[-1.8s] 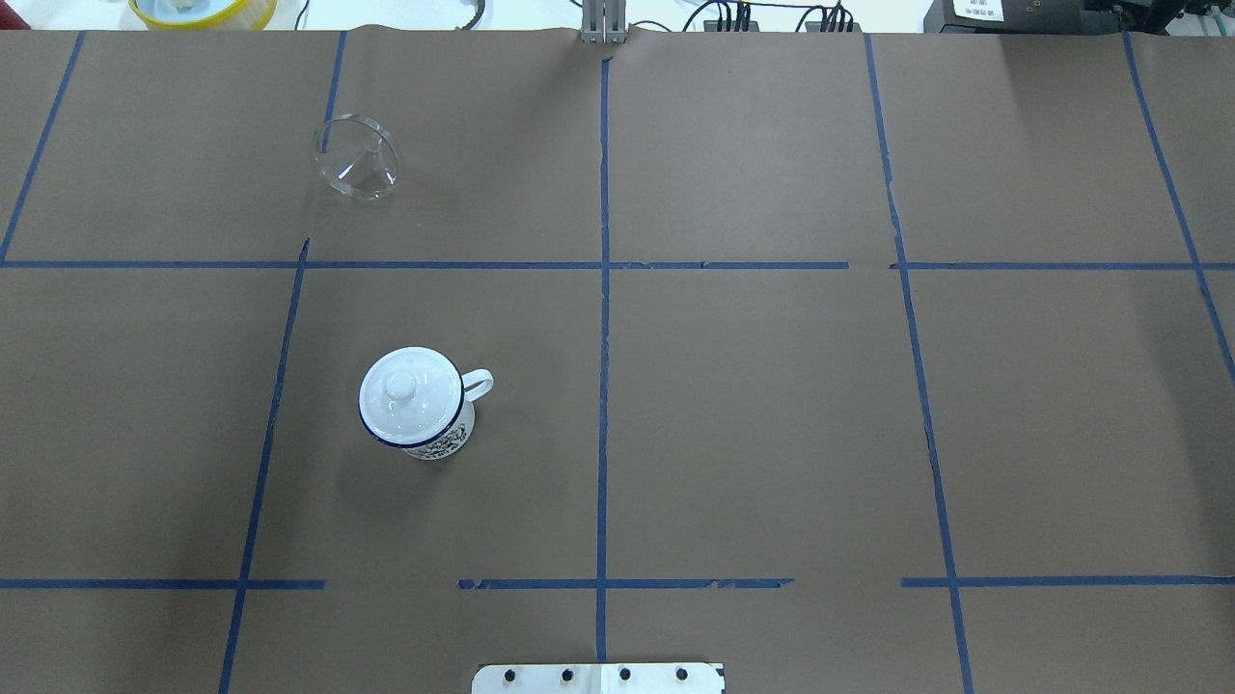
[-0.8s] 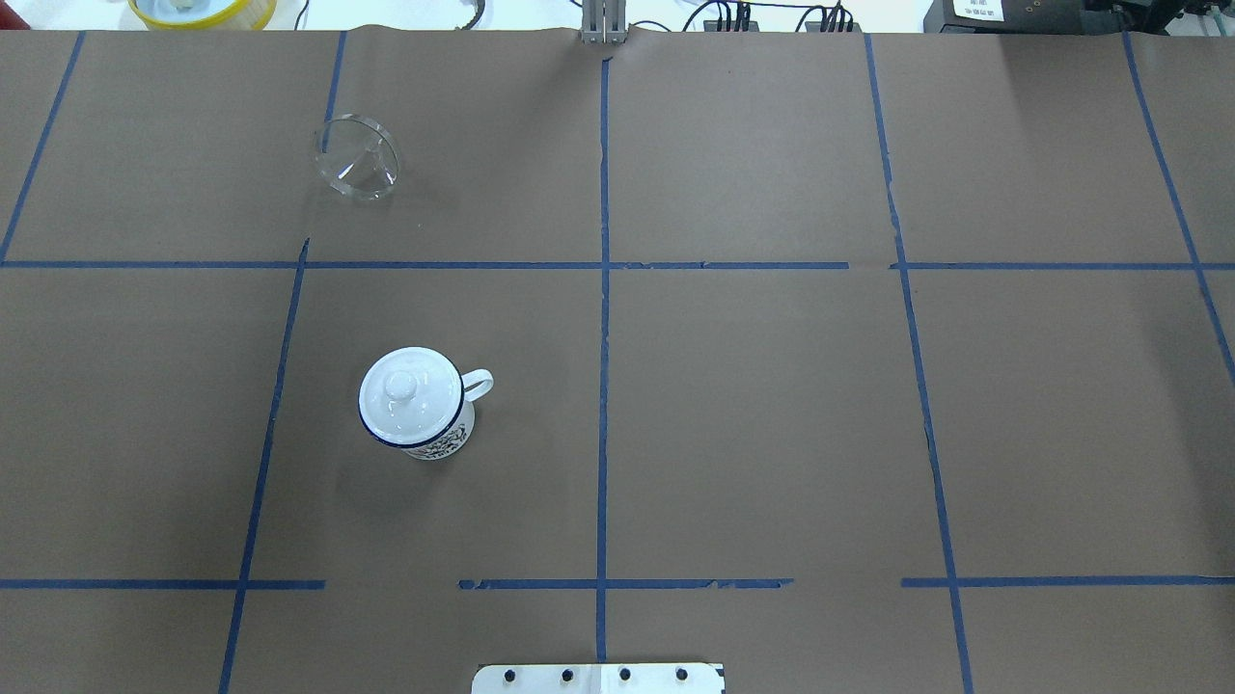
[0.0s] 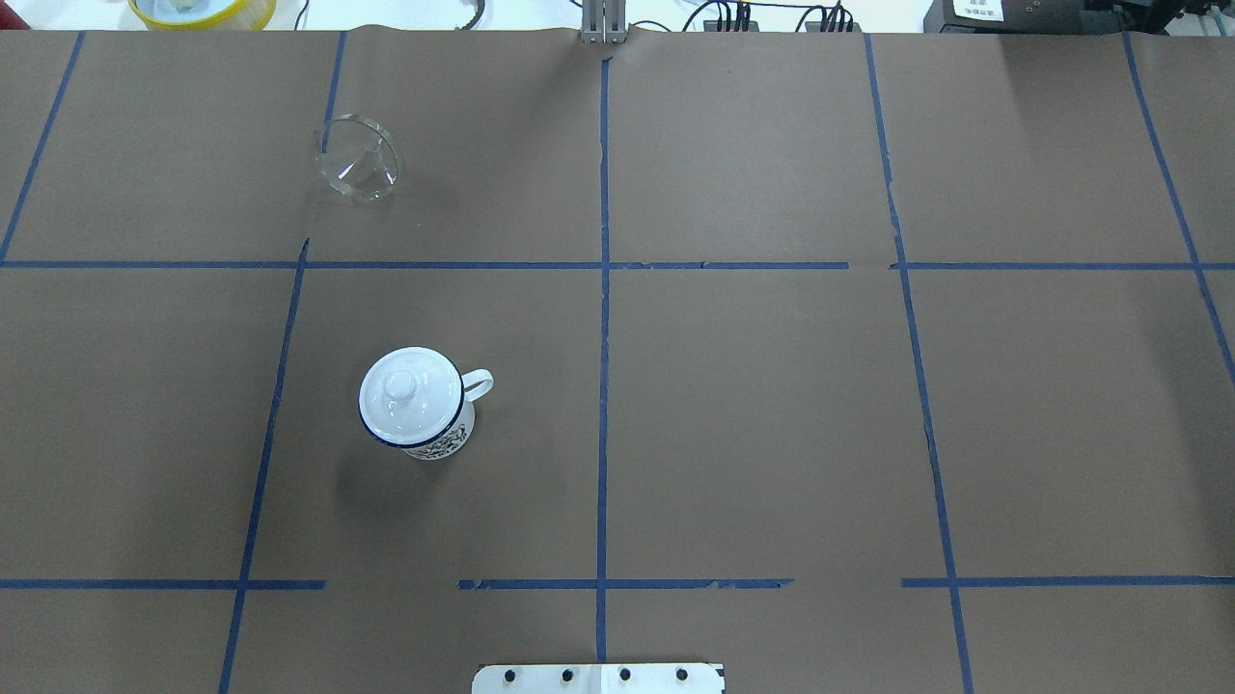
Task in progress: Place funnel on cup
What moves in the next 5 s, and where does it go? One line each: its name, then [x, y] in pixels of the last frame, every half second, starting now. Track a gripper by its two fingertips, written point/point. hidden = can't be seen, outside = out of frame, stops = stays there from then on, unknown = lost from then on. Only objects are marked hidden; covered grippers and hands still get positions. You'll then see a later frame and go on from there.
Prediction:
white round lid with knob: [409, 395] [409, 395] [409, 395] [409, 395] [409, 395] [409, 395] [397, 396] [333, 400] [269, 404] [265, 441] [279, 469]
robot's left gripper: outside [143, 261]/[219, 251] [317, 335]/[396, 313] [361, 367]/[440, 346] [367, 374]/[444, 354] [380, 384]/[443, 368] [385, 389]/[427, 378] [380, 378]/[412, 370] [261, 379]/[297, 376] [233, 437]/[265, 435] [263, 473]/[292, 471]

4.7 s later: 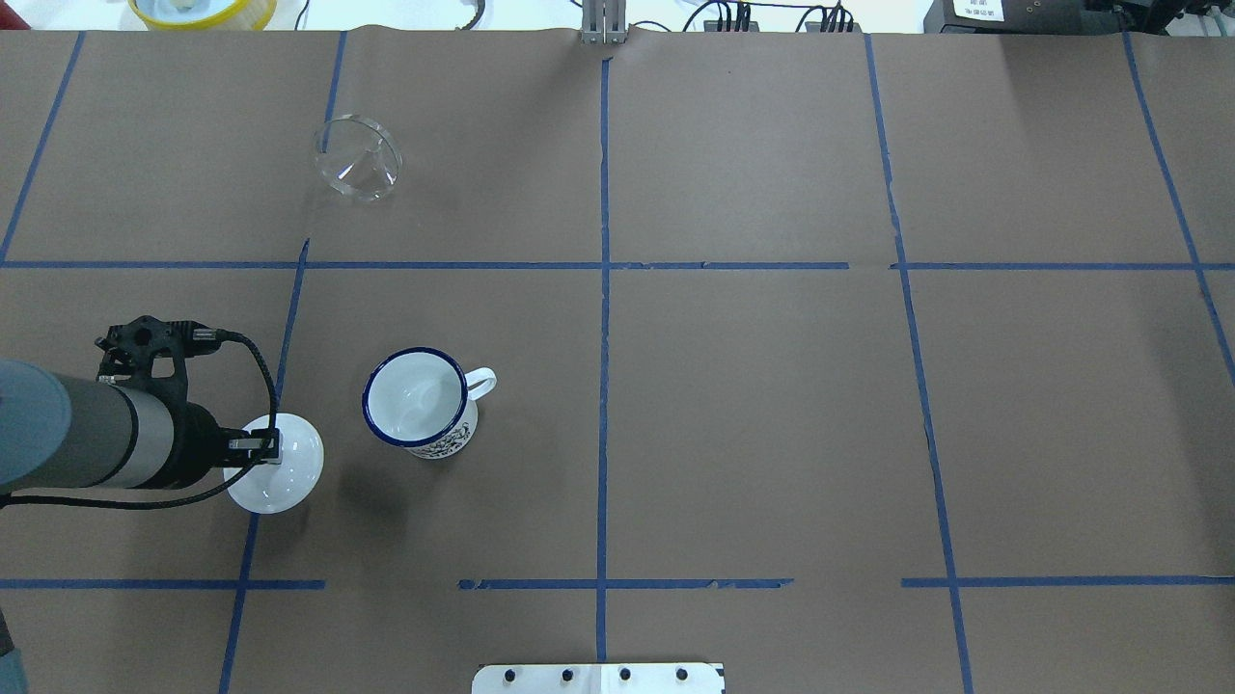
white round lid with knob: [274, 463] [283, 473] [293, 483] stops
clear glass funnel: [357, 156] [357, 156] [357, 156] [357, 156] [357, 156] [357, 156] [357, 156] [357, 156] [357, 158] [370, 135] [394, 115]
robot's left gripper: [248, 455]/[278, 453] [266, 478]/[296, 476] [258, 479]/[306, 475] [260, 419]/[336, 408] [285, 294]/[342, 242] [331, 209]/[350, 140] [340, 174]/[349, 108] [343, 152]/[347, 88] [354, 124]/[354, 104] [374, 88]/[375, 85] [402, 61]/[402, 58]

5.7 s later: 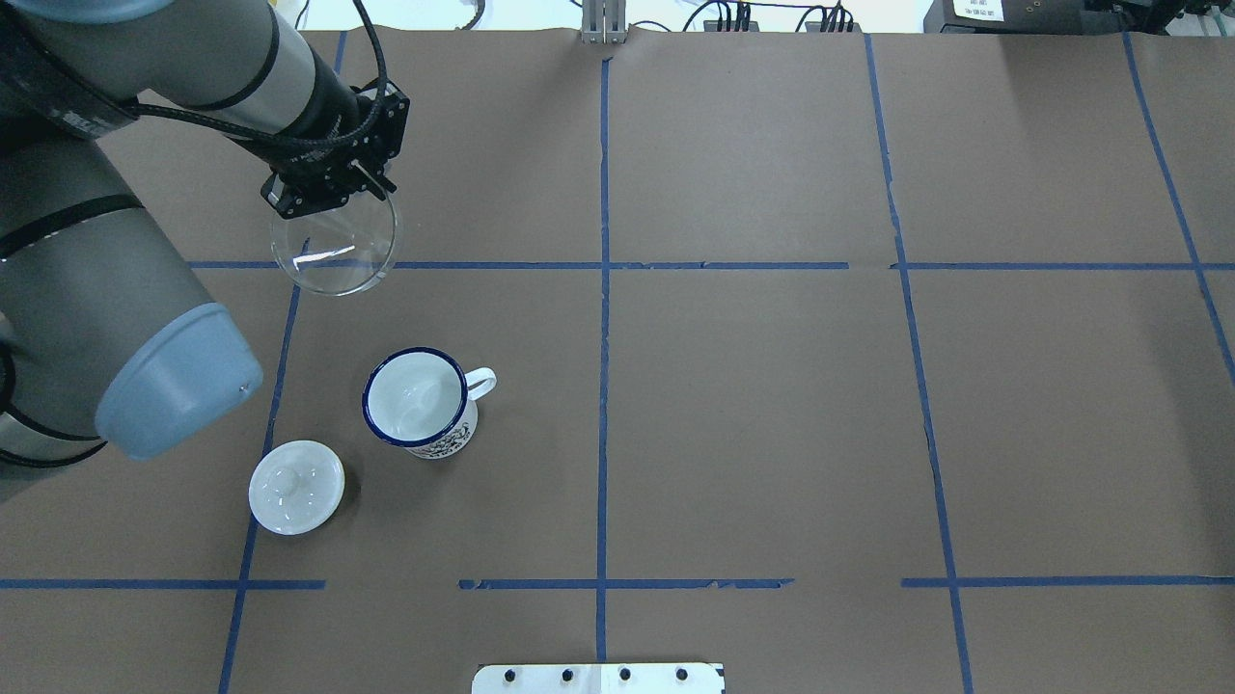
clear glass funnel: [336, 241] [371, 326] [404, 378] [412, 394] stops
robot's left gripper: [382, 192]/[385, 189] [416, 291]/[420, 289] [452, 372]/[456, 371] [456, 380]/[459, 379] [461, 377]/[464, 376] [451, 380]/[470, 374] [350, 337]/[434, 325] [106, 278]/[184, 288] outside outside outside

